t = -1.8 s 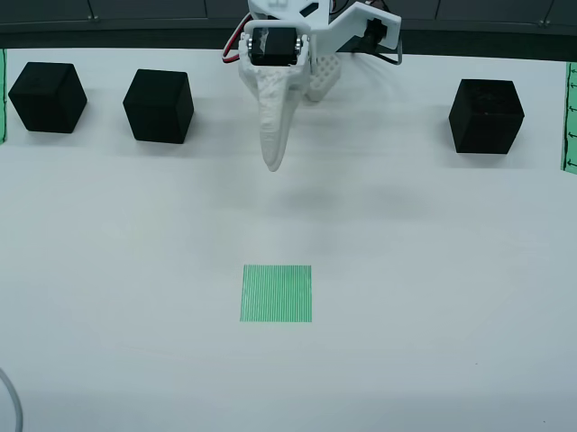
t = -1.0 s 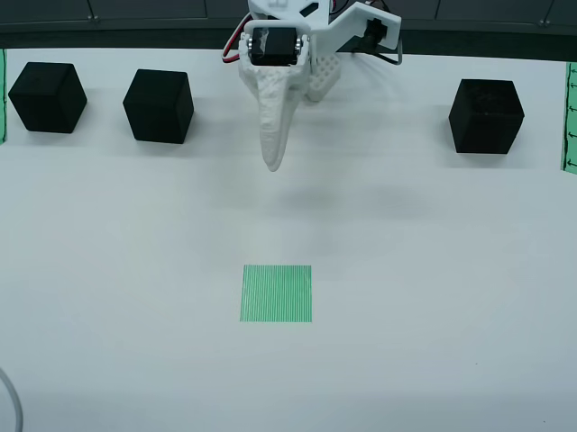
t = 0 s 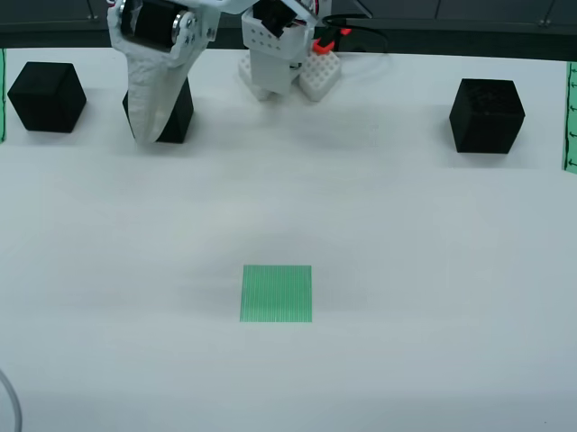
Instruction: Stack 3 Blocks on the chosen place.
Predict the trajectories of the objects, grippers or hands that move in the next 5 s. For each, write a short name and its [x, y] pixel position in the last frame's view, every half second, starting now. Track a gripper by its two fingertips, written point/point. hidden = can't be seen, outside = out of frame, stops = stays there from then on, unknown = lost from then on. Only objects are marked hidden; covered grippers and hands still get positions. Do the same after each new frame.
black cube: [159, 106] [159, 106] [159, 106] [159, 106] [159, 104] [160, 103] [160, 103] [185, 161] [209, 219] [240, 249] [267, 268]
white robot gripper: [142, 143]/[150, 139] [139, 132]/[148, 115] [135, 120]/[147, 91] [133, 109]/[147, 69] [138, 99]/[151, 58] [154, 107]/[163, 67] [163, 124]/[168, 83] [188, 187]/[192, 140] [213, 250]/[217, 197] [245, 281]/[245, 226] [274, 302]/[271, 243]

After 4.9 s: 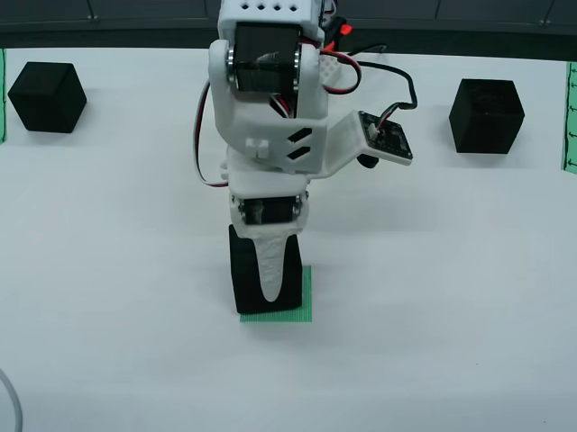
black cube: [266, 267] [273, 272] [278, 274] stops
black cube: [48, 97] [48, 97] [48, 97] [48, 97] [48, 97] [48, 97] [47, 99] [43, 107] [42, 104] [21, 94] [32, 107]
white robot gripper: [271, 300]/[269, 243] [286, 312]/[279, 245] [275, 291]/[262, 222] [224, 219]/[205, 163] [97, 127]/[106, 87] [35, 90]/[79, 52] [16, 110]/[57, 71] [44, 135]/[70, 90] [44, 126]/[70, 86] [22, 114]/[48, 79] [37, 126]/[58, 93]

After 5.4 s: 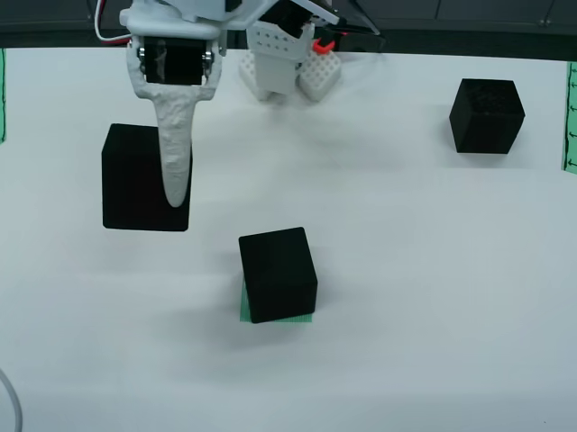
black cube: [147, 177] [230, 196] [250, 211] [269, 225] [275, 229] [278, 231] stops
white robot gripper: [175, 205]/[179, 160] [260, 223]/[254, 175] [283, 238]/[272, 188] [306, 253]/[290, 201] [318, 251]/[294, 196] [328, 243]/[294, 187] [338, 236]/[294, 178] [530, 79]/[429, 90] [534, 58]/[448, 77] [528, 89]/[448, 99] [532, 109]/[456, 117]

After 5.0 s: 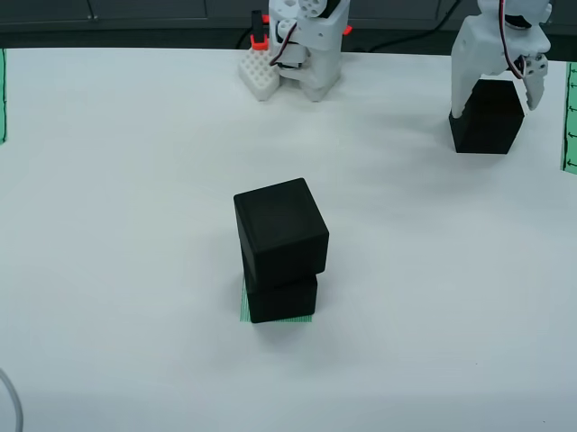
black cube: [486, 116] [482, 122] [434, 159] [356, 139] [279, 118] [237, 117] [246, 156] [256, 178] [269, 181] [281, 183] [287, 184]
white robot gripper: [532, 109]/[456, 117] [520, 114]/[455, 121] [479, 164]/[394, 141] [407, 141]/[313, 123] [336, 118]/[232, 104] [298, 115]/[187, 106] [307, 154]/[199, 146] [314, 176]/[210, 170] [324, 179]/[220, 173] [333, 179]/[229, 174] [338, 168]/[221, 163]

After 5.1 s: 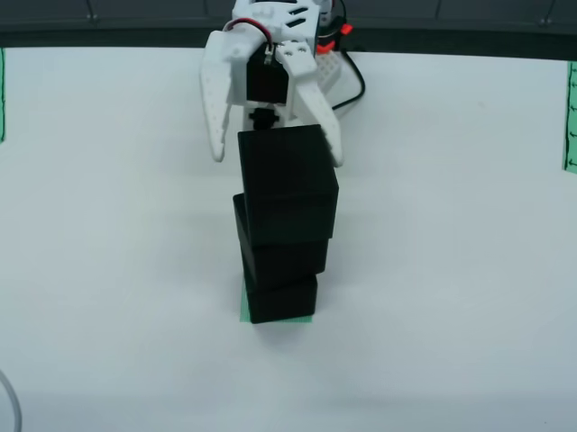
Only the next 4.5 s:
white robot gripper: [339, 165]/[218, 160] [335, 155]/[220, 153] [310, 108]/[239, 113] [277, 66]/[265, 76] [272, 135]/[275, 132] [276, 145]/[278, 142] [279, 156]/[282, 152] [283, 164]/[285, 159] stops

